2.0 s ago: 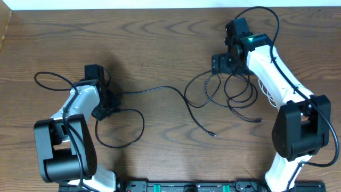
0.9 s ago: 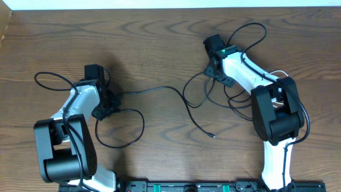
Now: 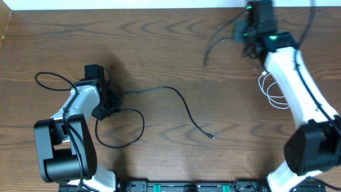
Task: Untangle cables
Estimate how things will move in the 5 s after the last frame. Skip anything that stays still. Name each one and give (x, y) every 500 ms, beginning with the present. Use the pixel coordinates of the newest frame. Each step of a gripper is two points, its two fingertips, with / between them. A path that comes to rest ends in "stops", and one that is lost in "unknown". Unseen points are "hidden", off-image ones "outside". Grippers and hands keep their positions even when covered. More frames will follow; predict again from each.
long black cable: (244, 43) (303, 63) (303, 81) (293, 90) stops
short black USB cable: (148, 115) (148, 115) (148, 115) (148, 115) (148, 115) (146, 116) (138, 118) (134, 119) stops
robot's left gripper: (105, 113)/(115, 105) (105, 113)/(115, 105) (105, 113)/(115, 105) (105, 113)/(115, 105) (107, 111)/(113, 106) (114, 108)/(116, 107) (114, 108)/(116, 106) (114, 108)/(116, 106) (114, 108)/(116, 106) (133, 99)/(137, 96) (126, 128)/(131, 126)
robot's right gripper: (248, 26)/(249, 26) (322, 46)/(324, 47) (315, 49)/outside (298, 35)/(324, 48) (250, 55)/(267, 62) (196, 98)/(212, 96) (162, 126)/(179, 123) (139, 135)/(156, 129) (137, 135)/(152, 130) (153, 134)/(168, 134) (149, 134)/(161, 136)

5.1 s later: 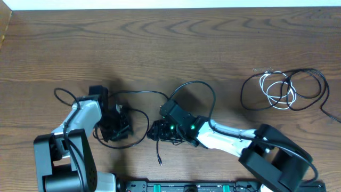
long black cable: (293, 91) (293, 91) (293, 91) (293, 91) (293, 91) (293, 91) (293, 91) (293, 91) (293, 91) (294, 92) (302, 97)
short black USB cable: (133, 120) (131, 120) (131, 120) (131, 120) (131, 120) (131, 121) (128, 120) (131, 113) (163, 85) (216, 59) (276, 57)
coiled white cable: (278, 90) (278, 90) (278, 90) (278, 90) (278, 90) (278, 90) (278, 90) (278, 90) (278, 90) (279, 91) (287, 98)
robot's left gripper: (127, 135)/(132, 133) (139, 131)/(142, 128) (138, 115)/(141, 111) (138, 114)/(141, 111) (138, 114)/(141, 110) (138, 114)/(141, 110) (138, 114)/(141, 110) (150, 102)/(152, 100) stops
robot's right gripper: (148, 134)/(158, 136) (143, 134)/(151, 135) (143, 133)/(149, 136) (142, 135)/(147, 137) (142, 134)/(147, 137) (141, 134)/(145, 137) (137, 136)/(137, 136) (141, 131)/(141, 131) (174, 96)/(174, 96) (226, 72)/(226, 72) (284, 76)/(284, 76)

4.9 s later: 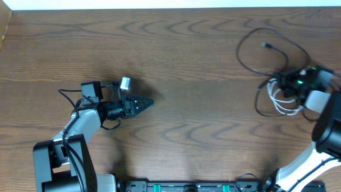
long black cable: (302, 96) (306, 103) (309, 109) stops
short black USB cable: (274, 56) (284, 59) (292, 61) stops
coiled white cable: (285, 97) (292, 105) (298, 111) stops
robot's right gripper: (275, 73)/(275, 73) (298, 68)/(298, 86) (305, 64)/(311, 86) (298, 70)/(306, 92) (298, 70)/(306, 92) (298, 70)/(305, 93) (276, 102)/(283, 124) (267, 112)/(274, 134) (266, 112)/(273, 134) (276, 98)/(287, 116) (255, 79)/(286, 66)

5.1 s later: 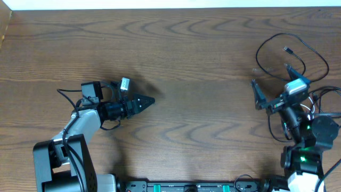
robot's right gripper: (254, 81)/(285, 67) (253, 93)/(288, 79) (247, 105)/(279, 94) (256, 107)/(288, 105) (254, 108)/(285, 105) stops

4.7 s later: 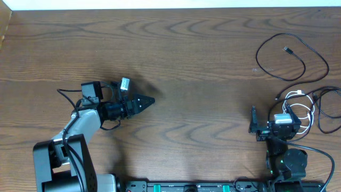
robot's left gripper: (145, 104)/(154, 101) (143, 100)/(153, 98) (134, 88)/(148, 93) (131, 105)/(148, 104) (134, 103)/(154, 108) (134, 108)/(154, 118) (134, 110)/(155, 120) (130, 108)/(153, 123) stops

